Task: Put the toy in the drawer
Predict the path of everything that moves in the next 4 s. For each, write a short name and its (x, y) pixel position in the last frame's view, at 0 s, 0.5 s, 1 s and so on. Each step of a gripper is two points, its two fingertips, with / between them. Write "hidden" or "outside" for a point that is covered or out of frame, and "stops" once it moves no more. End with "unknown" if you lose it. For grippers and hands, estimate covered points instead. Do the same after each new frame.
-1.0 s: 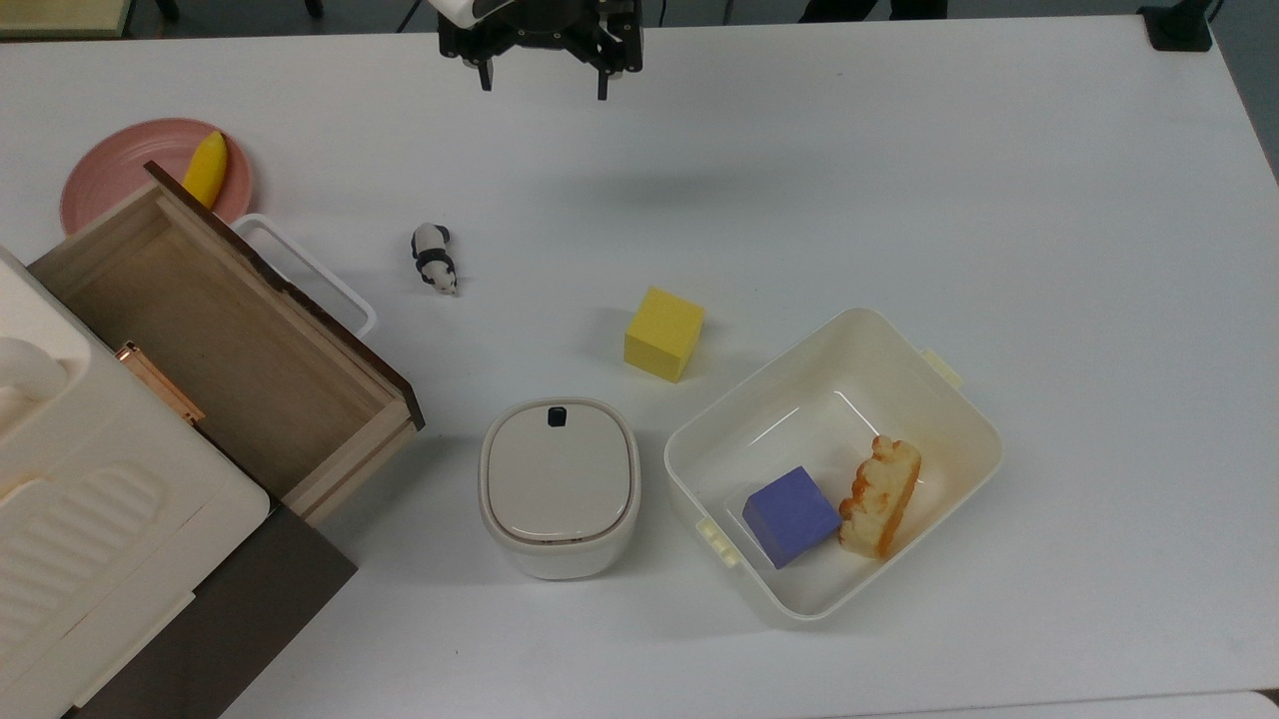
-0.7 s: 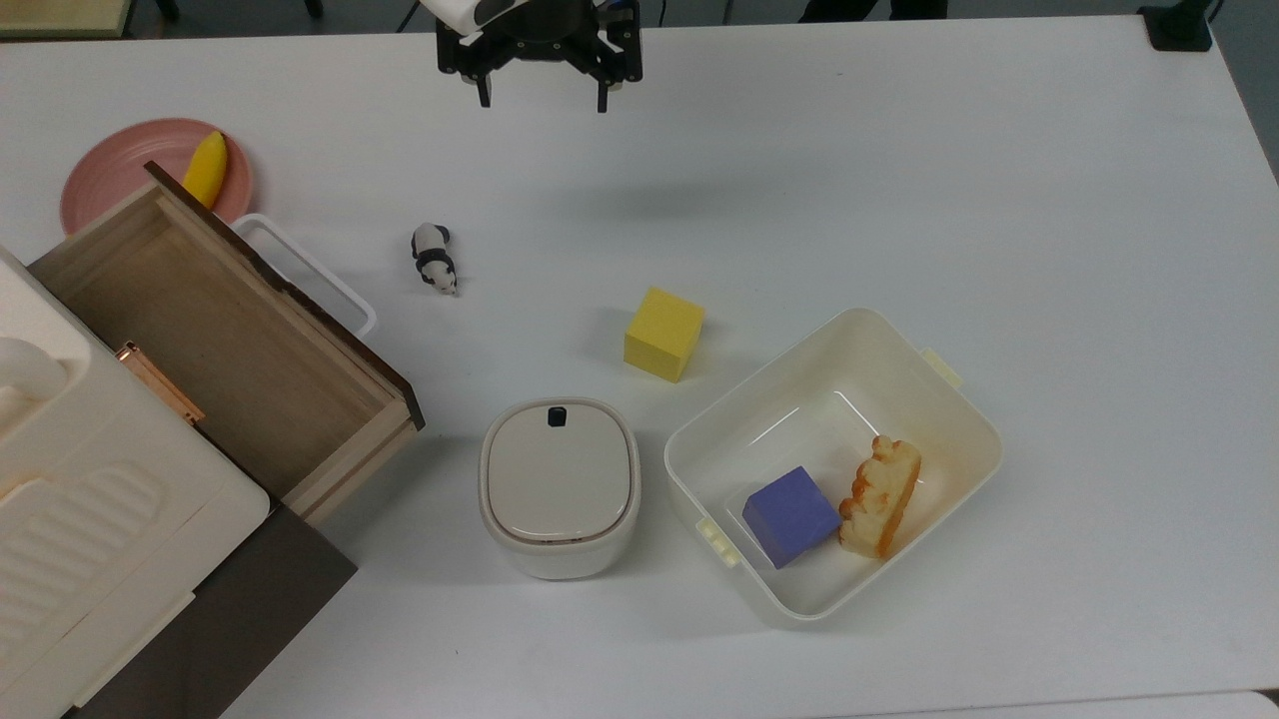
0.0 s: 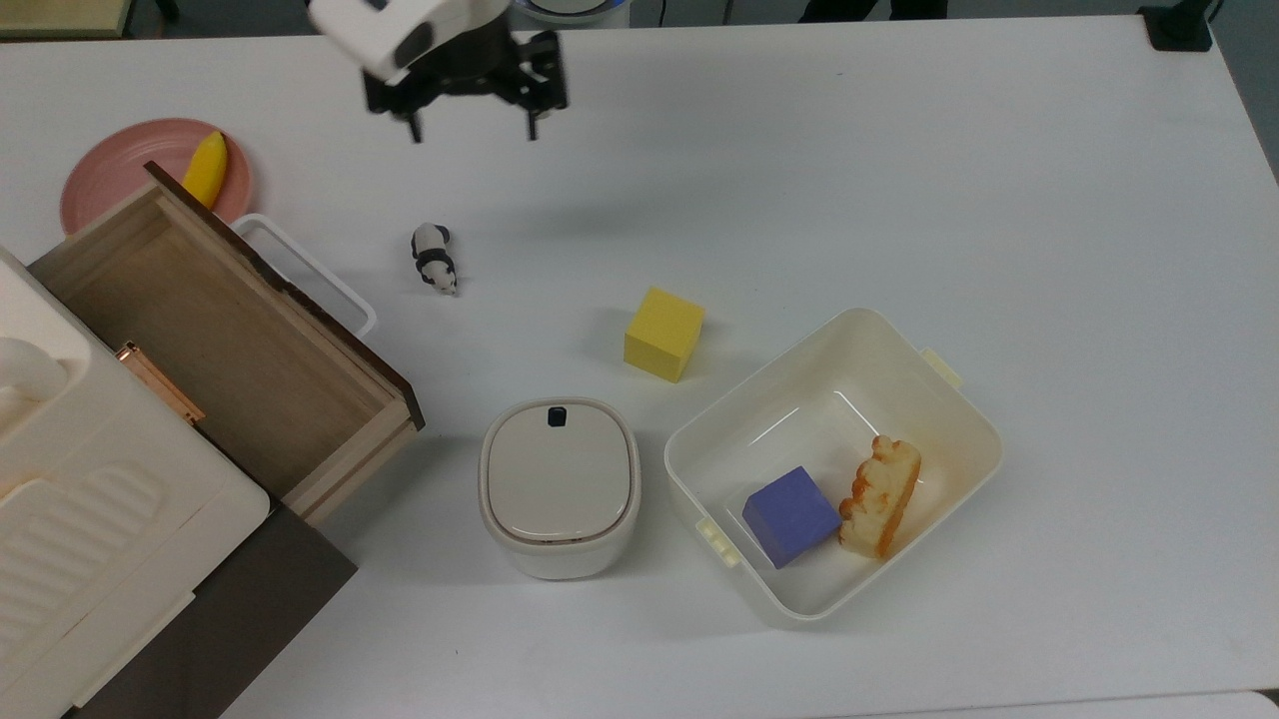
black and white toy panda: (434, 258) (434, 258) (434, 258) (432, 250) (371, 246) (243, 260) (178, 308) (215, 363) (222, 372)
gripper: (421, 134)/(525, 131) (356, 206)/(448, 194) (393, 240)/(467, 225) (413, 248)/(444, 241) (420, 189)/(454, 180) (291, 214)/(333, 210) (147, 289)/(191, 291) (158, 313)/(241, 313) (258, 231)/(372, 227)

